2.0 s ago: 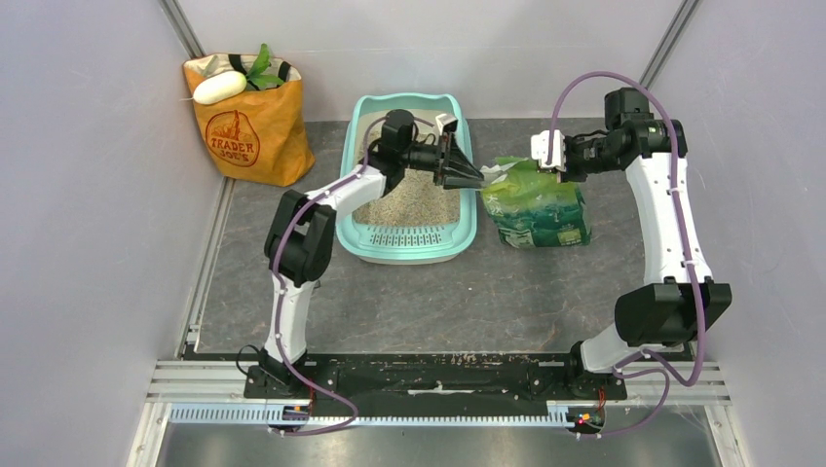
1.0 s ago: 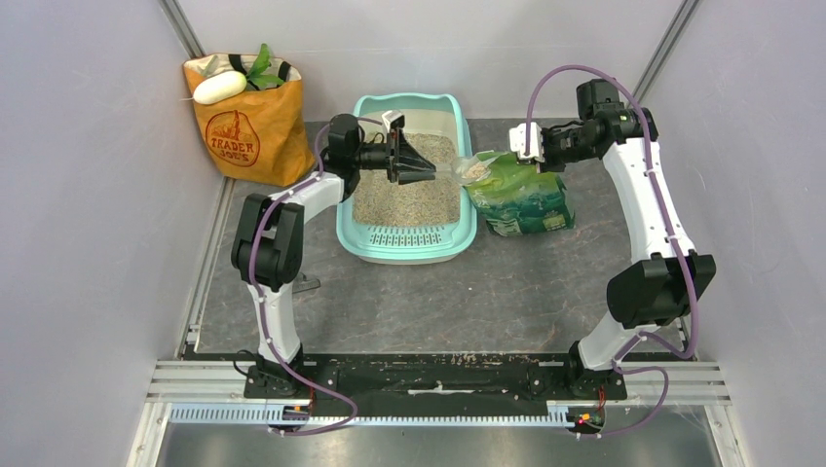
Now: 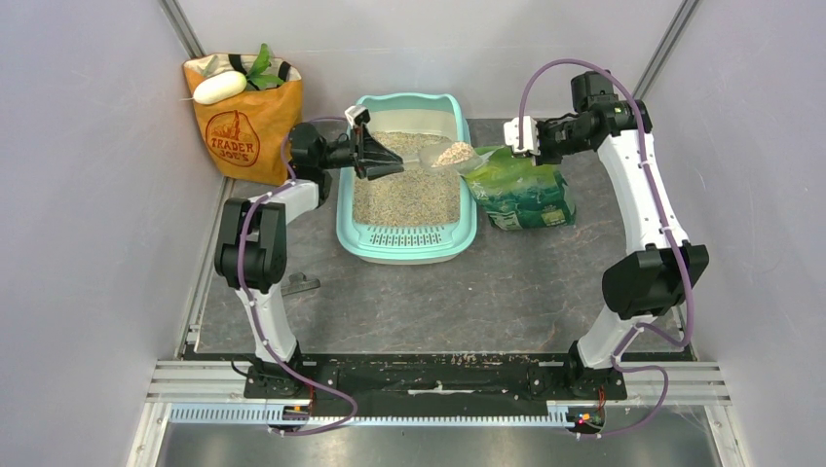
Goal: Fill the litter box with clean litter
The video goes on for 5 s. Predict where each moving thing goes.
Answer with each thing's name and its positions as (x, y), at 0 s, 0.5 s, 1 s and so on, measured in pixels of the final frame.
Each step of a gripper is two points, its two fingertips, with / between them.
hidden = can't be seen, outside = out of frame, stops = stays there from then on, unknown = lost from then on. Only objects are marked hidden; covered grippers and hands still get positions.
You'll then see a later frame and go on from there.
green litter bag: (520, 190) (519, 191) (521, 193) (526, 195) (531, 197) (540, 201) (543, 205) (543, 208) (543, 209) (545, 211) (551, 220)
clear plastic scoop: (439, 156) (403, 157) (390, 161) (392, 168) (396, 180) (414, 243) (407, 275) (398, 280) (389, 284) stops
robot's left gripper: (403, 166)/(401, 160) (365, 160)/(365, 154) (361, 193)/(365, 189) (361, 162)/(368, 162) (369, 179)/(376, 183) (379, 242)/(383, 247) (382, 289)/(386, 288) (373, 284)/(381, 279) (336, 292)/(360, 275) (326, 249)/(352, 242) (438, 190)/(447, 216)
robot's right gripper: (516, 154)/(516, 154) (517, 155)/(517, 155) (520, 156)/(520, 156) (525, 159)/(525, 159) (535, 161)/(535, 161) (545, 168)/(545, 168) (546, 172)/(546, 172) (547, 176)/(547, 176) (547, 177)/(547, 177) (551, 181)/(551, 181) (559, 191)/(559, 191)

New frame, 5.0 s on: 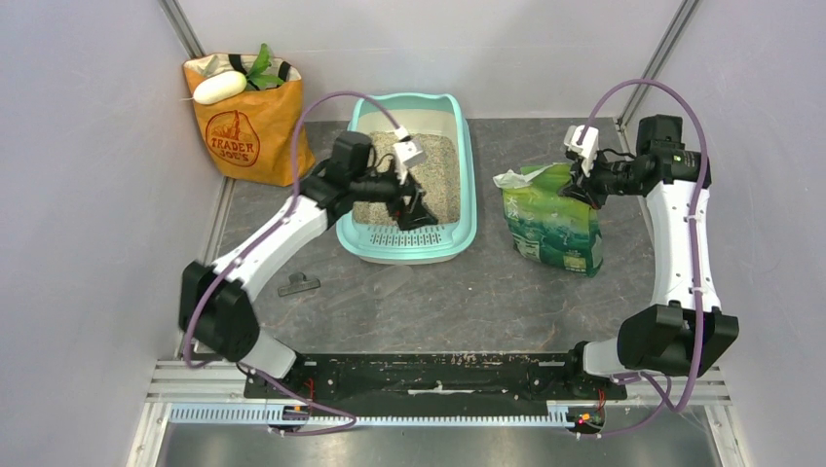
green litter bag: (551, 219) (549, 229) (550, 236) (543, 237) (545, 241) (547, 242) (555, 252) stops
robot's left gripper: (426, 194)/(437, 219) (495, 186)/(495, 218) (511, 191)/(510, 222) (509, 220)/(509, 220) (513, 220)/(513, 220) (517, 221)/(517, 221) (519, 220)/(519, 220) (517, 218)/(516, 227) (504, 164)/(504, 200) (512, 216)/(512, 238) (510, 237)/(510, 237)
robot's right gripper: (558, 190)/(558, 190) (556, 200)/(556, 200) (556, 207)/(556, 207) (576, 215)/(580, 203) (580, 206)/(597, 175) (566, 195)/(582, 176) (561, 236)/(567, 225) (568, 244)/(572, 236) (568, 248)/(571, 242) (572, 248)/(574, 241) (558, 247)/(566, 230)

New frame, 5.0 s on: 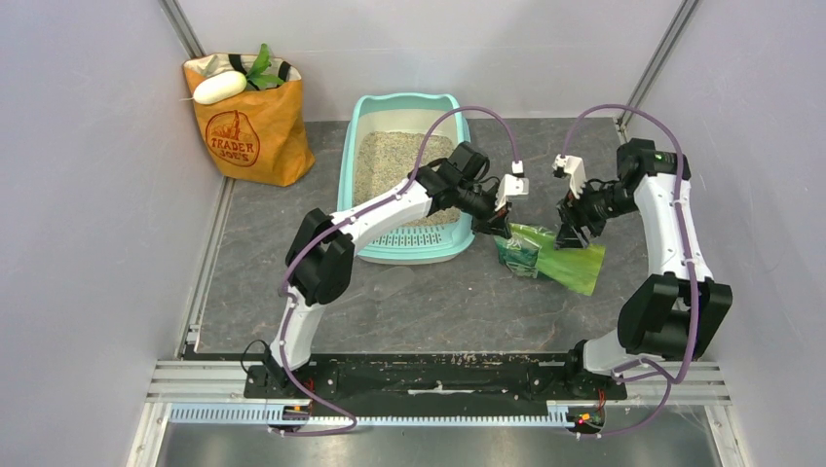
black bag clip: (298, 285) hidden hidden hidden (298, 285) (298, 285) (298, 285) (298, 285) (298, 285) (285, 239) (328, 196)
robot's left gripper: (511, 237)/(511, 237) (507, 240)/(507, 240) (508, 238)/(508, 238) (499, 211)/(498, 240) (433, 171)/(444, 200) (292, 239)/(308, 254) (284, 271)/(291, 278) (292, 270)/(298, 276) (299, 279)/(301, 282) (290, 255)/(290, 255) (369, 195)/(369, 195)
robot's right gripper: (553, 246)/(563, 229) (547, 240)/(547, 240) (548, 239)/(548, 239) (550, 249)/(558, 232) (546, 241)/(556, 215) (517, 216)/(528, 190) (509, 217)/(519, 191) (512, 223)/(522, 197) (511, 221)/(521, 196) (504, 214)/(514, 192) (480, 197)/(490, 178)

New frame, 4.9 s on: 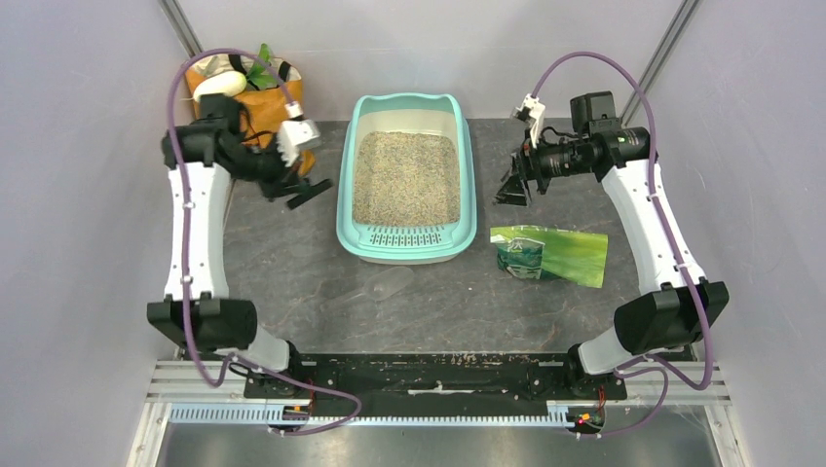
black bag clip: (307, 192) (418, 212) (456, 218) (459, 222) (457, 216) (454, 203) (453, 204) (456, 202) (471, 210) (491, 218) (501, 223)
robot's left gripper: (306, 190)/(306, 190) (426, 213)/(426, 213) (454, 213)/(454, 213) (459, 218)/(460, 220) (431, 171)/(435, 197) (452, 184)/(452, 213) (455, 191)/(455, 205) (454, 200)/(454, 200) (459, 199)/(459, 199) (492, 213)/(492, 213) (501, 222)/(501, 222)
robot's right gripper: (490, 200)/(501, 181) (476, 219)/(482, 197) (469, 221)/(472, 207) (468, 222)/(468, 222) (469, 215)/(469, 215) (465, 202)/(465, 202) (464, 201)/(464, 201) (480, 196)/(489, 170) (546, 226)/(558, 202) (570, 243)/(575, 227) (572, 240)/(573, 236)

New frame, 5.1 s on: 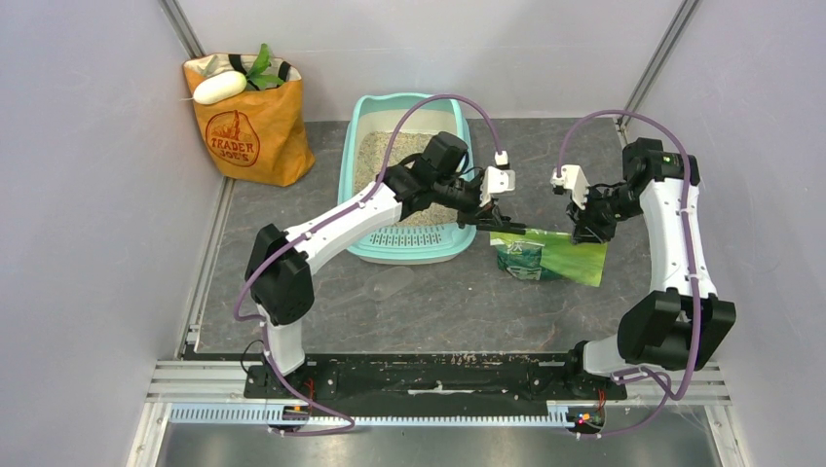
green litter bag: (550, 255) (550, 256) (550, 257) (550, 257) (549, 258) (549, 258) (549, 257) (547, 250) (539, 221) (536, 209) (536, 209)
black bag clip: (502, 224) (507, 229) (518, 231) (526, 232) (524, 233) (519, 232) (518, 231) (516, 221) (512, 186) (511, 172) (511, 172)
robot's left gripper: (502, 222)/(502, 222) (508, 228)/(508, 228) (518, 229)/(518, 229) (527, 230)/(527, 230) (523, 231)/(523, 231) (516, 230)/(516, 230) (517, 225)/(517, 237) (501, 205)/(504, 231) (487, 171)/(494, 197) (459, 158)/(472, 182) (394, 134)/(419, 150)
robot's right gripper: (572, 240)/(573, 237) (572, 238)/(572, 238) (571, 239)/(571, 239) (571, 240)/(571, 240) (570, 240)/(570, 240) (570, 240)/(570, 240) (569, 240)/(569, 240) (569, 234)/(569, 234) (563, 194)/(563, 194) (545, 197)/(563, 185) (551, 145)/(583, 136)

